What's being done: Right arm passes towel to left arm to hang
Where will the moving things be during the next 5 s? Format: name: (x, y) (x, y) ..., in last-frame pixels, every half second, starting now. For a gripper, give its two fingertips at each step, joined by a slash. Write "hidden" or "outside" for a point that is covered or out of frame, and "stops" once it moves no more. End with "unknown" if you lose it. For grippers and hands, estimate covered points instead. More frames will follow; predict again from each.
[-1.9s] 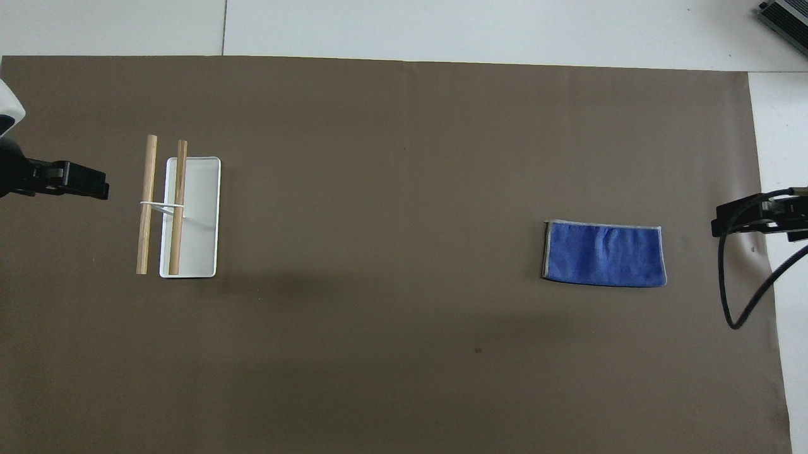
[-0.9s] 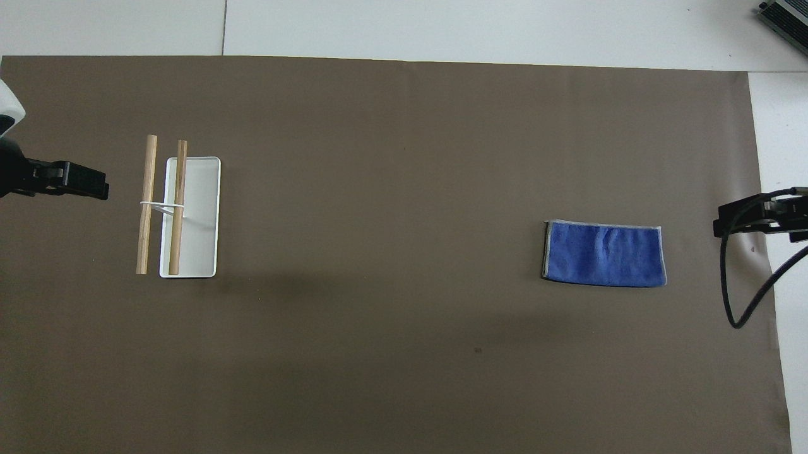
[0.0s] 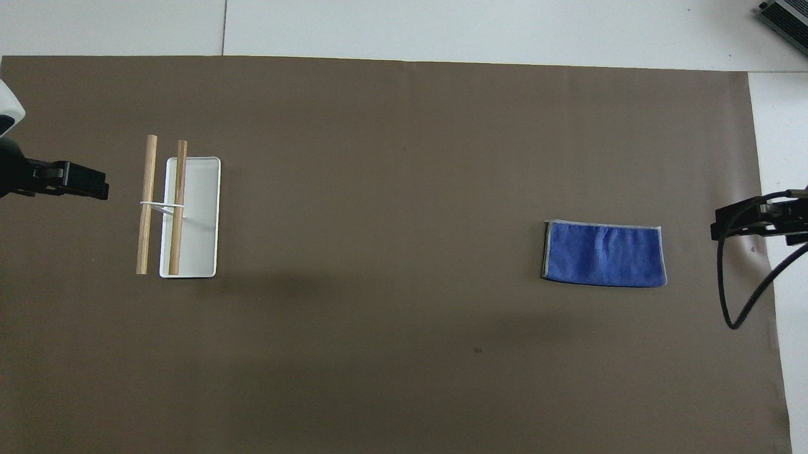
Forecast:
blue towel: (605, 253) (605, 253) (605, 253) (605, 253) (605, 253) (605, 252) (597, 235) (579, 198) (547, 164) (498, 145) (442, 143)
robot's right gripper: (787, 237)/(717, 232) (780, 239)/(711, 234) (712, 219)/(654, 216) (646, 232)/(600, 232) (626, 251)/(583, 253) (611, 255)/(589, 256) (601, 235)/(599, 235) (588, 199)/(586, 199) (561, 163)/(560, 162) (506, 139)/(506, 138) (442, 135)/(442, 134)

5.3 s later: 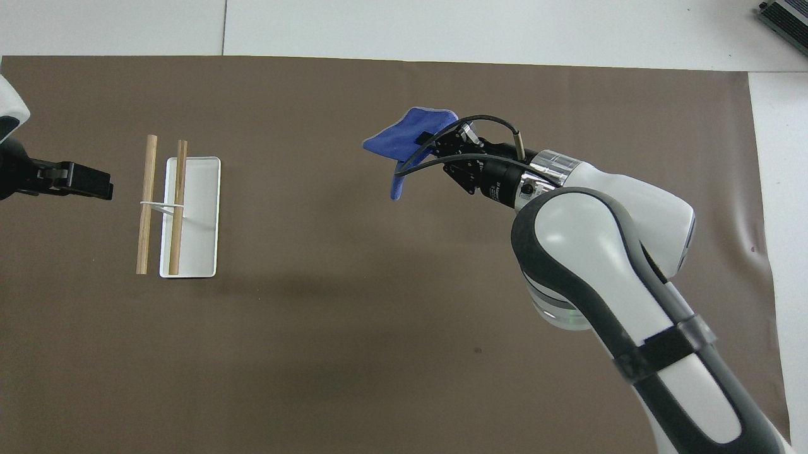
blue towel: (412, 143) (396, 145) (376, 155) (352, 166) (338, 172) (338, 170) (335, 167) (281, 159) (214, 159) (170, 164) (158, 172)
robot's left gripper: (106, 191)/(36, 188) (222, 209)/(166, 229) (285, 162)/(257, 213) (294, 126)/(282, 179) (326, 111)/(322, 167) (329, 130)/(328, 144) (316, 132)/(316, 133) (269, 120)/(268, 121) (190, 122)/(190, 123) (111, 121)/(112, 122) (108, 150)/(108, 151)
robot's right gripper: (419, 140)/(419, 139) (402, 143)/(402, 141) (387, 150)/(386, 149) (365, 162)/(365, 160) (347, 171)/(346, 169) (347, 171)/(347, 169) (347, 170)/(347, 167) (395, 183)/(382, 150) (473, 178)/(443, 157) (542, 168)/(501, 170) (616, 172)/(568, 183)

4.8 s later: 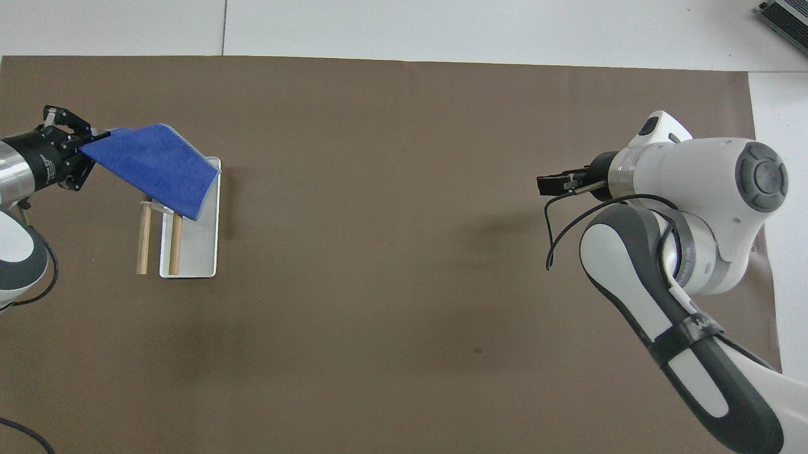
blue towel: (158, 168) (159, 178) (159, 184) (174, 183) stops
robot's left gripper: (102, 133)/(102, 134) (103, 177)/(103, 178) (105, 192)/(105, 196) (105, 172)/(110, 212) (112, 140)/(116, 190) (107, 131)/(87, 182) (98, 137)/(54, 183) (93, 177)/(25, 197) (90, 183)/(19, 186) (86, 180)/(15, 178) (99, 178)/(28, 174)
robot's right gripper: (584, 171)/(540, 182) (662, 174)/(605, 179) (751, 191)/(682, 188) (779, 214)/(710, 203) (766, 221)/(698, 210) (760, 223)/(693, 214) stops

